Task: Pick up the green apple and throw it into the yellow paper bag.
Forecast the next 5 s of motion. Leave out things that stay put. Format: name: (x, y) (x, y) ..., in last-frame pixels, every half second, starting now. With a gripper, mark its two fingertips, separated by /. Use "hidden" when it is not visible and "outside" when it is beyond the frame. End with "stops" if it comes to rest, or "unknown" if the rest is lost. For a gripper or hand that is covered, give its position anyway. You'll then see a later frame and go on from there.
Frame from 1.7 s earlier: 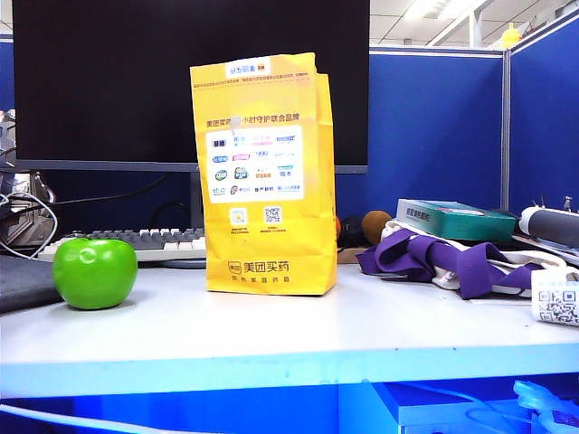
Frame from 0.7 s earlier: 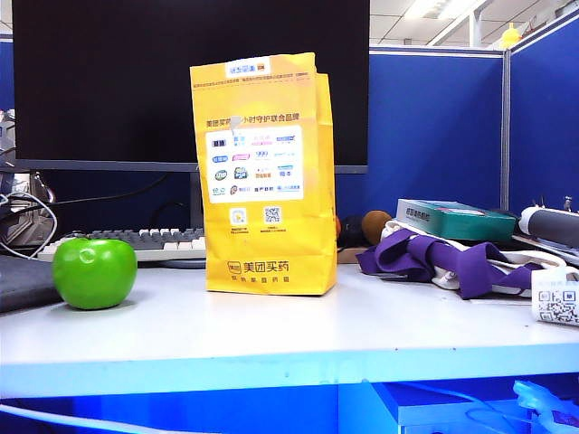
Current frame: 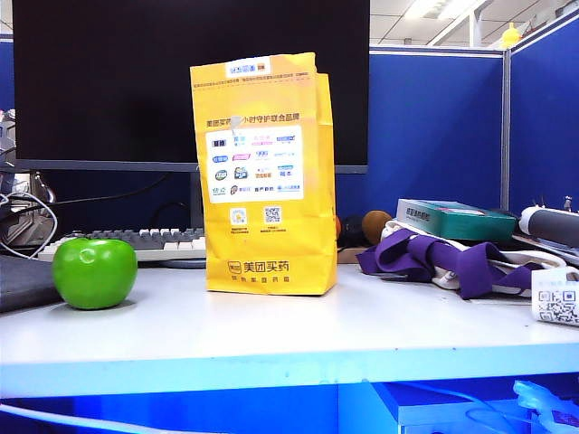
green apple: (95, 273) (95, 273) (95, 273) (95, 273) (98, 273) (118, 272) (138, 270) (155, 269) (170, 269) (185, 269) (185, 269)
robot's left gripper: outside outside/(38, 62) (23, 156)/(71, 146) (60, 206)/(102, 219) (72, 237)/(113, 251) (93, 280)/(135, 289) (113, 279)/(136, 281) (128, 269)/(168, 266) (163, 247)/(200, 243) (187, 213)/(224, 205) (183, 206)/(221, 198)
robot's right gripper: outside (395, 35)/(406, 45) (346, 41)/(396, 102) (263, 18)/(319, 94) (223, 92)/(287, 138) (210, 100)/(275, 146) (217, 107)/(281, 147) (217, 106)/(281, 146) (222, 119)/(285, 156) (231, 123)/(290, 160) (226, 119)/(285, 157)

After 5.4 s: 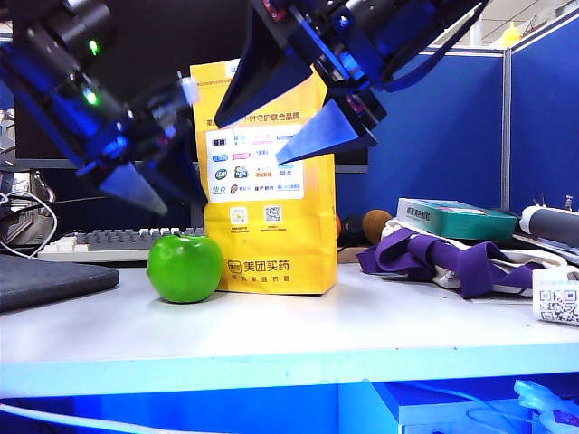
green apple: (185, 269) (186, 269) (189, 269) (192, 268) (189, 266) (179, 269) (184, 269) (190, 269) (186, 249) (156, 150) (159, 11)
robot's left gripper: (180, 214)/(218, 209) (182, 236)/(221, 230) (185, 237)/(224, 230) (190, 238)/(210, 235) (174, 253)/(217, 245) (172, 254)/(213, 248) (177, 263)/(217, 255) (184, 264)/(220, 256) (187, 265)/(219, 255) (144, 136)/(178, 129) outside
robot's right gripper: (221, 121)/(279, 158) (220, 119)/(278, 157) (221, 119)/(279, 157) (222, 119)/(279, 157) (222, 119)/(279, 157) (222, 119)/(279, 157) (218, 141)/(275, 175) (214, 134)/(271, 170) (213, 132)/(270, 168) (215, 64)/(270, 106) outside/(282, 11)

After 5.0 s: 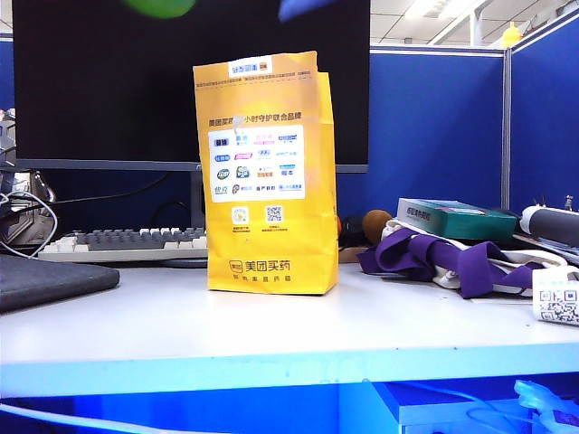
green apple: (159, 0) (202, 0) (236, 9) (250, 26) hidden hidden hidden hidden hidden hidden hidden
robot's left gripper: outside outside outside (235, 12)/outside outside outside outside outside outside outside outside
robot's right gripper: outside/(284, 0) outside outside outside outside outside outside (508, 19)/(572, 67) (521, 76)/outside (541, 78)/outside (546, 131)/outside

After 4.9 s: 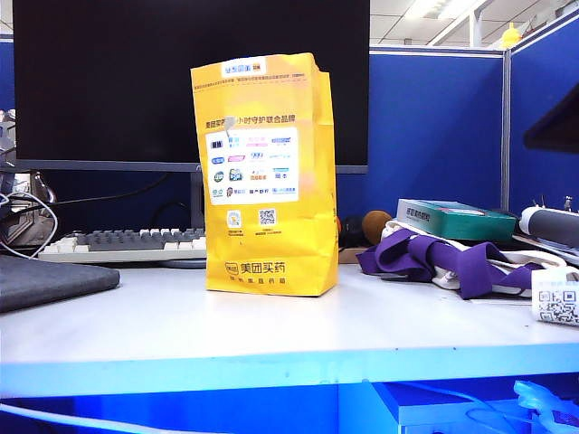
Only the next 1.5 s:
robot's right gripper: (545, 124)/outside (549, 135)/outside outside outside

